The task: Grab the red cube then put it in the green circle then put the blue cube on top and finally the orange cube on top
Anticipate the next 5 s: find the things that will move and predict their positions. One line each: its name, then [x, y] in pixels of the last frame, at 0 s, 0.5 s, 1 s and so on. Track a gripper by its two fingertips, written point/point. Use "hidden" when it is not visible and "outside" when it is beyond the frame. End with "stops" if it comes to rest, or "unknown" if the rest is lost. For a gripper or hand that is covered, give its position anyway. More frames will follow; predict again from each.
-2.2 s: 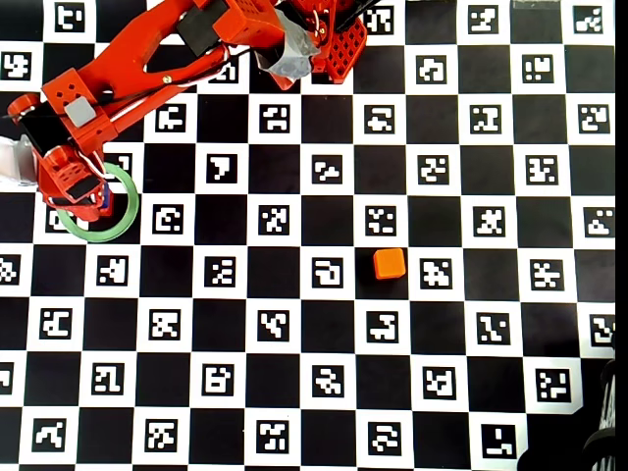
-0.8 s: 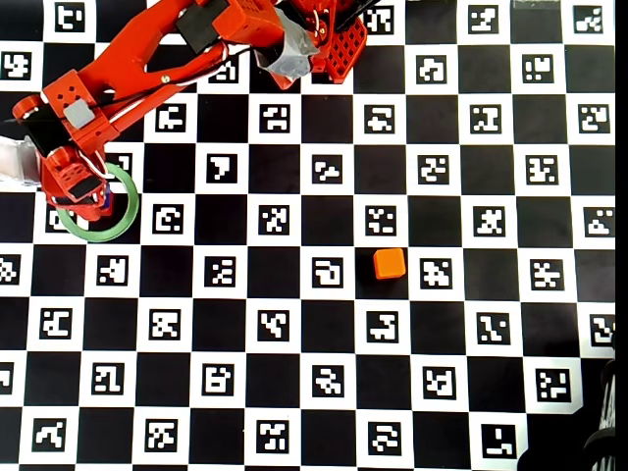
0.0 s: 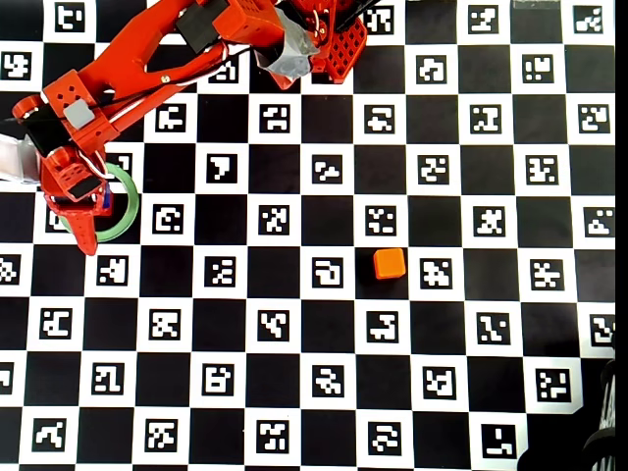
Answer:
red robot gripper: [90, 254]/[94, 183] [77, 251]/[84, 177] [113, 261]/[123, 182] [197, 279]/[206, 198] [292, 300]/[300, 218] [377, 318]/[384, 236] [401, 315]/[404, 240] [400, 315]/[404, 243] [392, 313]/[397, 245] [386, 312]/[391, 245] [383, 313]/[389, 247]

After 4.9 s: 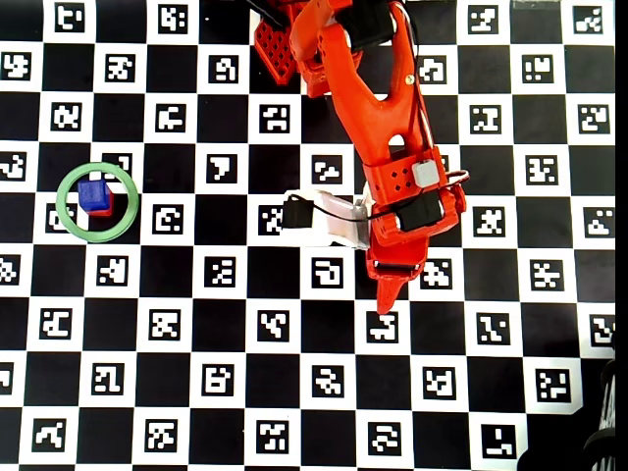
red robot gripper: [383, 313]/[389, 247] [387, 313]/[391, 247] [401, 312]/[395, 246] [397, 300]/[392, 248] [393, 288]/[389, 250] [391, 279]/[388, 250] [349, 275]/[350, 246] [244, 271]/[250, 241] [142, 228]/[144, 198] [93, 197]/[94, 166] [88, 195]/[88, 164]

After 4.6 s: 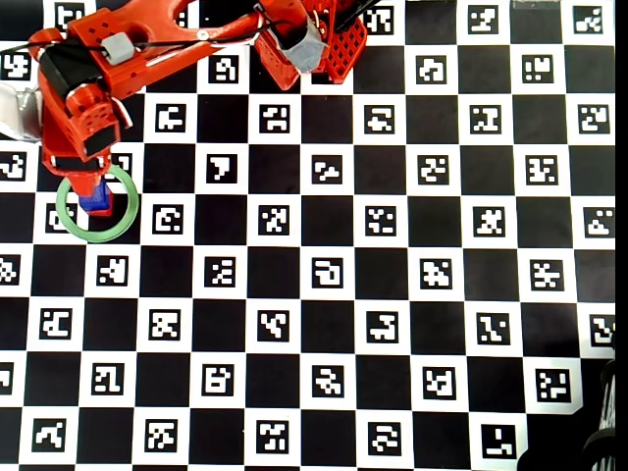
red robot gripper: [86, 192]/[86, 161] [89, 195]/[89, 165] [92, 198]/[91, 168] [92, 202]/[91, 172] [90, 206]/[89, 176] [91, 208]/[90, 178] [90, 222]/[91, 178] [89, 236]/[91, 178] [87, 238]/[90, 169] [83, 222]/[87, 149] [124, 231]/[135, 154]

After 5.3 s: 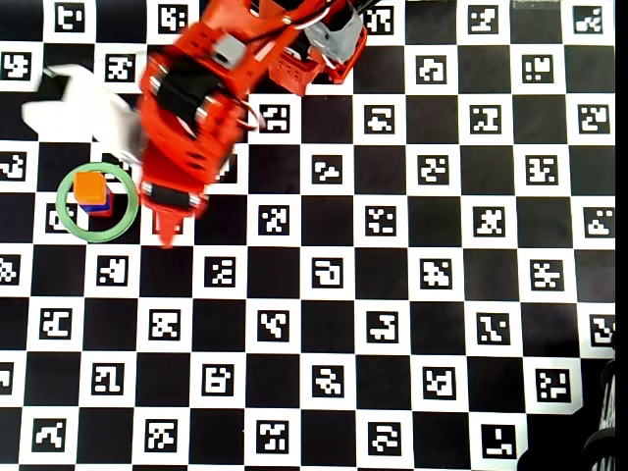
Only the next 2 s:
red robot gripper: [166, 246]/[184, 167] [269, 222]/[278, 182] [322, 167]/[315, 153] [301, 157]/[294, 152] [299, 169]/[289, 167]

